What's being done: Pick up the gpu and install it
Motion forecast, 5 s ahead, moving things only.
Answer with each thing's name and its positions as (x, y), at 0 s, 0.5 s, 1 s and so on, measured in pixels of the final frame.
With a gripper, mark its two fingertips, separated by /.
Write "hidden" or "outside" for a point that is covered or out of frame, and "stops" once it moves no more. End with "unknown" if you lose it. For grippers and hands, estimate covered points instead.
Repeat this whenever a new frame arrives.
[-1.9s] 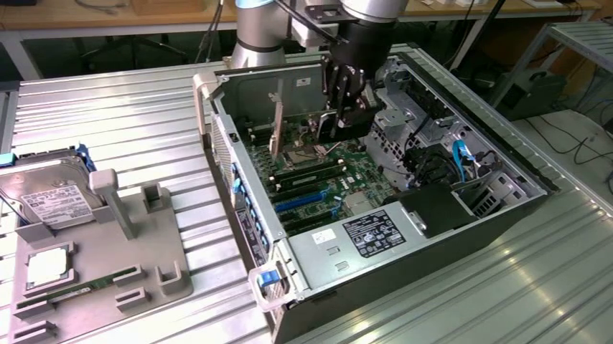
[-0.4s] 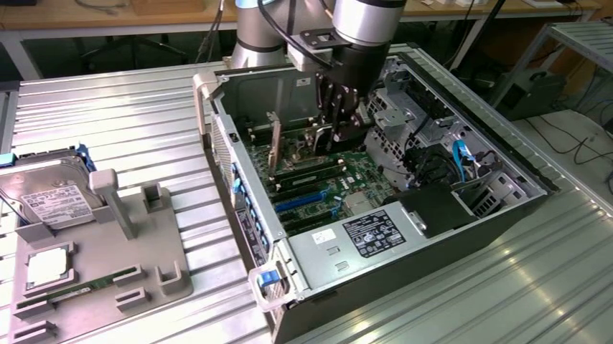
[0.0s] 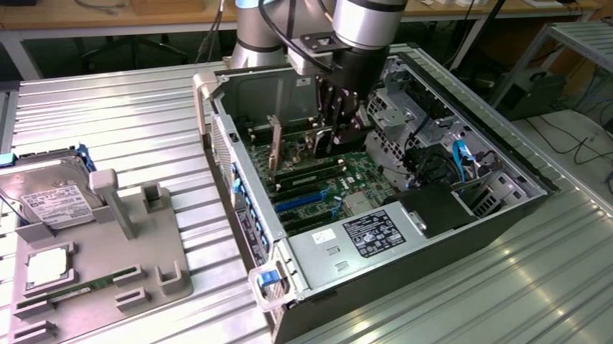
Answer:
graphics card with metal bracket: (321, 142) (318, 146) (317, 149) (317, 153) (316, 157) (314, 161) (313, 165) (312, 170) (310, 174) (308, 178) (307, 181)
gripper: (328, 142)/(333, 150) (326, 144)/(331, 152) (321, 148)/(327, 155) (323, 151)/(328, 159) (323, 154)/(328, 162) (321, 157)/(326, 165) (320, 162)/(325, 170) (314, 166)/(319, 174) (314, 171)/(318, 179) (314, 176)/(319, 184) (312, 178)/(317, 186)

